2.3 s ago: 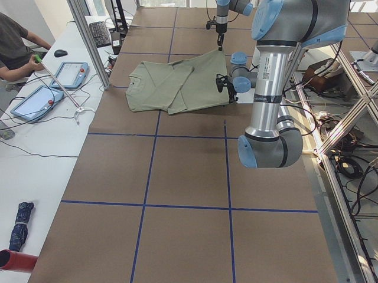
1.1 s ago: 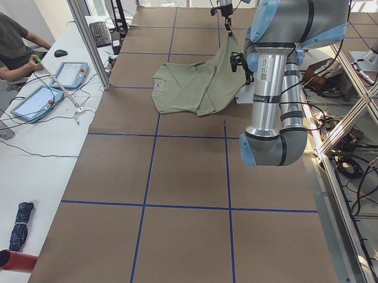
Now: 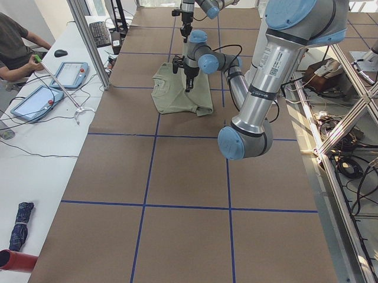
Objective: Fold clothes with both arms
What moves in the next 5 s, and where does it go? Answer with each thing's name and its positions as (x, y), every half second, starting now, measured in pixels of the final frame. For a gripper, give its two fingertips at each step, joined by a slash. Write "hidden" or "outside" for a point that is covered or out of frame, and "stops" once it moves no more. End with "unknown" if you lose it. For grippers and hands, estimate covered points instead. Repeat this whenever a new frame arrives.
robot's left gripper: (188, 92)/(188, 92) (176, 100)/(176, 100) (167, 108)/(167, 108) (164, 110)/(164, 110) (163, 109)/(163, 108) (161, 109)/(161, 109) (160, 110)/(160, 110) (160, 109)/(160, 108) (160, 110)/(160, 106) (160, 111)/(160, 100) (160, 110)/(160, 99)
robot's right gripper: (186, 43)/(186, 43) (173, 49)/(173, 49) (166, 54)/(166, 54) (164, 55)/(164, 55) (163, 56)/(164, 55) (162, 56)/(163, 56) (162, 56)/(162, 56) (161, 56)/(162, 56) (160, 57)/(163, 55) (165, 56)/(171, 52) (189, 56)/(193, 51)

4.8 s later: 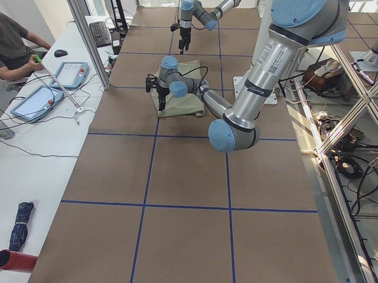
olive green shirt: (179, 88) (179, 88) (179, 88) (179, 88) (179, 88) (182, 87) (191, 82) (200, 78) stops
robot's left gripper: (160, 111)/(160, 99) (160, 110)/(160, 99) (160, 110)/(160, 98) (160, 109)/(160, 98) (161, 109)/(160, 98) (161, 109)/(160, 98) (160, 109)/(160, 98) (161, 110)/(160, 98) (161, 109)/(161, 98) (164, 108)/(164, 97) (175, 106)/(174, 94)
robot's right gripper: (182, 54)/(186, 50) (194, 60)/(197, 55) (195, 62)/(198, 57) (195, 62)/(198, 58) (197, 61)/(197, 61) (197, 59)/(197, 59) (213, 56)/(213, 56) (233, 57)/(233, 57) (238, 56)/(239, 54) (225, 52)/(229, 47) (210, 46)/(214, 42)

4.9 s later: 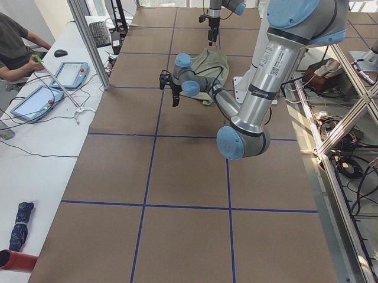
olive green shirt: (202, 77) (202, 77) (202, 77) (202, 77) (202, 77) (202, 77) (202, 77) (202, 77) (200, 78) (198, 78) (192, 80)
robot's left gripper: (174, 106)/(174, 95) (176, 107)/(176, 95) (179, 108)/(178, 96) (203, 104)/(200, 92) (212, 101)/(209, 91) (209, 101)/(207, 94) (209, 102)/(207, 96) (210, 105)/(207, 98) (210, 103)/(208, 100) (203, 102)/(202, 101) (172, 98)/(172, 97)
robot's right gripper: (211, 46)/(214, 42) (208, 45)/(212, 41) (206, 42)/(210, 40) (198, 37)/(203, 36) (195, 35)/(199, 34) stops

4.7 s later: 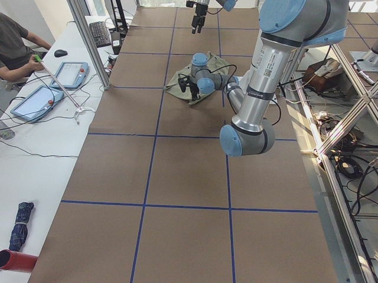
olive green shirt: (198, 78) (189, 81) (181, 83) (173, 85) stops
robot's left gripper: (193, 101)/(193, 100) (162, 97)/(162, 96) (141, 94)/(141, 93) (135, 92)/(135, 89) (132, 92)/(133, 80) (155, 85)/(154, 72) (177, 81)/(174, 70) (190, 83)/(187, 72) (196, 87)/(192, 76) (206, 90)/(202, 80) (205, 96)/(202, 86)
robot's right gripper: (193, 34)/(198, 33) (192, 33)/(197, 33) (192, 33)/(197, 32) (191, 34)/(196, 33) (191, 35)/(196, 34) (191, 35)/(196, 34) (190, 30)/(195, 29) stops

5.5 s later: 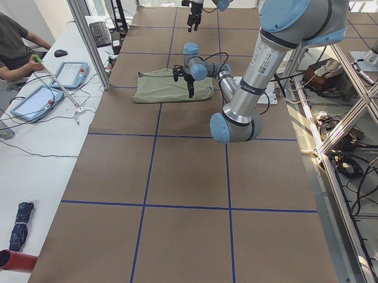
robot's left gripper: (191, 98)/(189, 88) (185, 100)/(186, 89) (185, 100)/(185, 89) (185, 103)/(185, 91) (185, 103)/(186, 92) (186, 103)/(186, 92) (186, 103)/(186, 91) (185, 102)/(186, 91) (184, 103)/(185, 92) stops
robot's right gripper: (190, 33)/(195, 31) (198, 51)/(202, 46) (200, 71)/(201, 63) (206, 76)/(205, 67) (205, 75)/(204, 66) (204, 72)/(203, 63) (204, 65)/(203, 56) (199, 68)/(198, 59) (202, 73)/(200, 64) stops

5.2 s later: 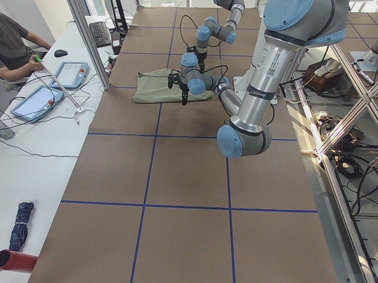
robot's left gripper: (184, 105)/(185, 94) (184, 104)/(185, 92) (184, 103)/(185, 91) (184, 103)/(185, 91) (185, 100)/(185, 89) (184, 97)/(185, 85) stops
robot's right gripper: (201, 73)/(199, 64) (200, 71)/(199, 62) (199, 67)/(197, 58) (196, 64)/(195, 55) (191, 60)/(189, 51) (182, 66)/(180, 57) (182, 71)/(181, 63) (184, 72)/(183, 63) (185, 72)/(183, 63) (184, 69)/(182, 61) (182, 66)/(180, 58)

